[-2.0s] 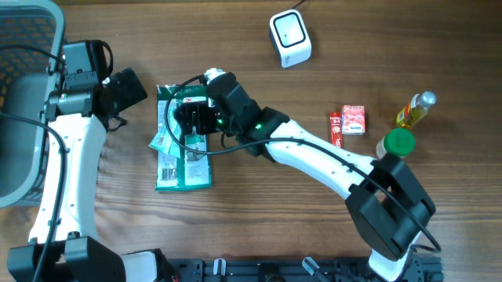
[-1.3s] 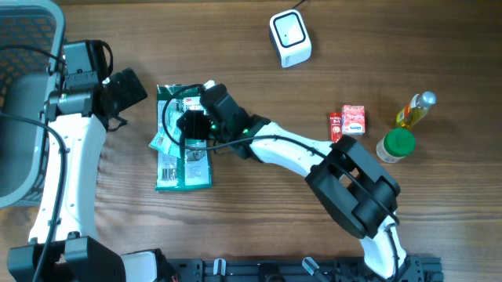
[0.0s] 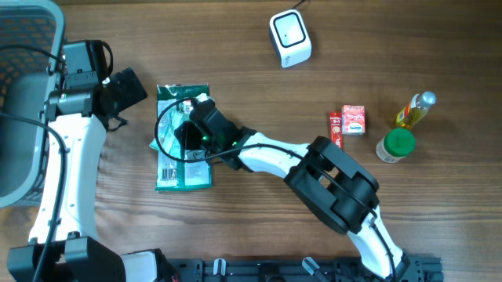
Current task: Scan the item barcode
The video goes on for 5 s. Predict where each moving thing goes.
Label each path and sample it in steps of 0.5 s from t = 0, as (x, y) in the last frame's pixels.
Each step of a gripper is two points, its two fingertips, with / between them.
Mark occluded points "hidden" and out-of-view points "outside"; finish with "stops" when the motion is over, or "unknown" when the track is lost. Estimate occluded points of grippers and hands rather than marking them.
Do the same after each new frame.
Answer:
small mint-green packet: (174, 134) (188, 122) (222, 123) (262, 135) (264, 135) (267, 135) (265, 137) (265, 138) (272, 141) (275, 142) (276, 140)
robot's right gripper: (176, 133)/(184, 133) (180, 135)/(181, 135) (241, 121)/(242, 121) (268, 132)/(272, 132) (264, 106)/(272, 105) (263, 139)/(264, 139) (258, 138)/(258, 138) (261, 115)/(261, 115) (257, 128)/(257, 128) (250, 120)/(250, 120) (253, 143)/(253, 143)

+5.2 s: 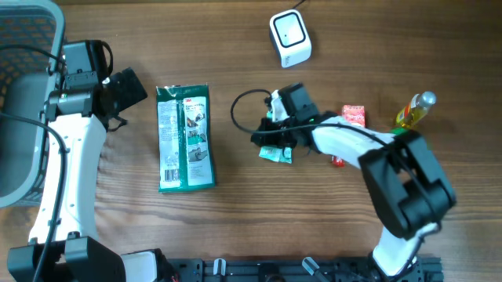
small mint-green packet: (277, 139) (277, 139) (278, 138) (278, 138) (278, 138) (275, 139) (263, 143) stops
robot's right gripper: (253, 137)/(254, 138) (284, 149)/(284, 149) (276, 144)/(277, 144) (270, 141)/(270, 141) (288, 108)/(296, 110) (296, 123)/(305, 124) (274, 153)/(283, 154) (279, 128)/(292, 128) (275, 139)/(283, 139) (271, 142)/(282, 143) (274, 144)/(275, 144)

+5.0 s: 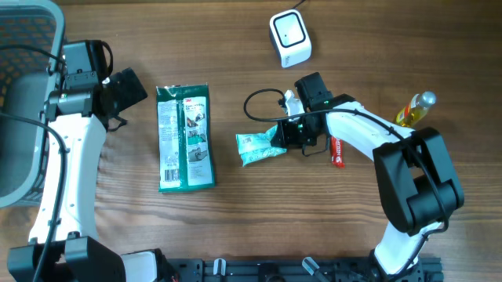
small mint-green packet: (261, 146) (262, 125) (280, 97) (298, 30) hidden hidden hidden hidden (303, 118) (315, 137) (322, 145)
robot's right gripper: (274, 144)/(275, 144) (279, 120)/(279, 120) (299, 87)/(300, 86) (310, 18)/(311, 17) (309, 12)/(310, 11) (311, 18)/(312, 17) (294, 41)/(294, 40) (296, 47)/(297, 47) (309, 115)/(310, 114) (309, 136)/(314, 131) (300, 100)/(304, 100)

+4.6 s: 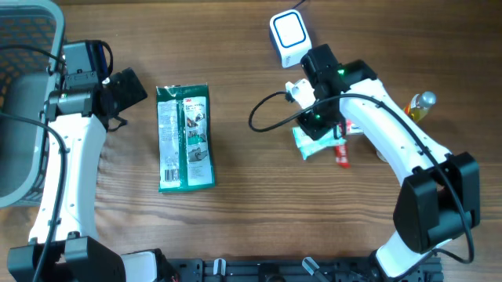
small mint-green packet: (318, 140) (323, 146) (329, 151) stops
large green 3M package: (185, 138) (185, 138) (185, 138) (185, 138) (185, 138) (185, 138) (185, 138) (195, 138) (221, 138) stops
red stick sachet: (339, 140) (343, 140) (347, 140) stops
robot's left gripper: (96, 106)/(134, 87) (96, 106)/(134, 87) (96, 106)/(134, 87) (96, 106)/(134, 87) (96, 106)/(134, 87) (118, 117)/(152, 101) (153, 135)/(155, 135) (168, 144)/(172, 143) (194, 141)/(198, 141) (200, 141)/(201, 141) (200, 141)/(202, 140)
robot's right gripper: (308, 131)/(315, 125) (299, 102)/(303, 102) (312, 147)/(320, 146) (259, 125)/(269, 126) (231, 136)/(245, 133) (233, 133)/(247, 130) (235, 131)/(250, 128) (243, 129)/(257, 127) (251, 136)/(266, 136) (237, 147)/(250, 149) (219, 150)/(232, 153)

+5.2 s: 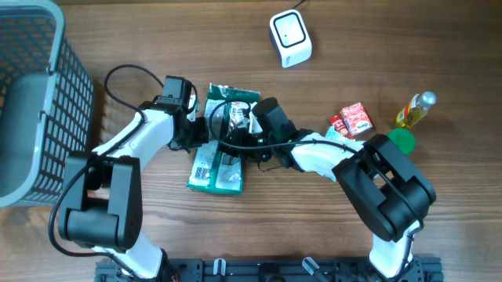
large green 3M package: (223, 139) (222, 137) (222, 139) (229, 122) (239, 54) (282, 9) (276, 8) (278, 8) (278, 8) (279, 22) (280, 39)
robot's left gripper: (201, 140)/(202, 140) (200, 140)/(202, 140) (187, 131)/(187, 131) (149, 119)/(181, 109) stops
robot's right gripper: (220, 147)/(232, 151) (215, 148)/(221, 149) (221, 151)/(221, 151) (228, 143)/(228, 143) (264, 67)/(264, 66) (283, 5)/(283, 5) (276, 8)/(276, 7) (272, 26)/(272, 25) (274, 10)/(276, 7) (268, 25)/(271, 23) (275, 23)/(275, 23)

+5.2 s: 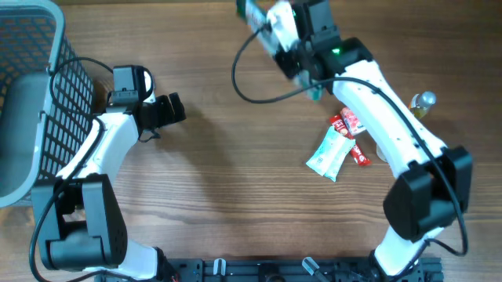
large green 3M package: (280, 45) (277, 83) (275, 120) (273, 150) stops
robot's right gripper: (282, 56)/(282, 56) (282, 134)/(307, 119) (274, 111)/(306, 97) (272, 104)/(303, 90) (272, 104)/(303, 90) (272, 96)/(305, 81) (363, 69)/(428, 51) (418, 128)/(485, 121) (368, 138)/(410, 134) (350, 149)/(392, 141) (346, 151)/(388, 140)

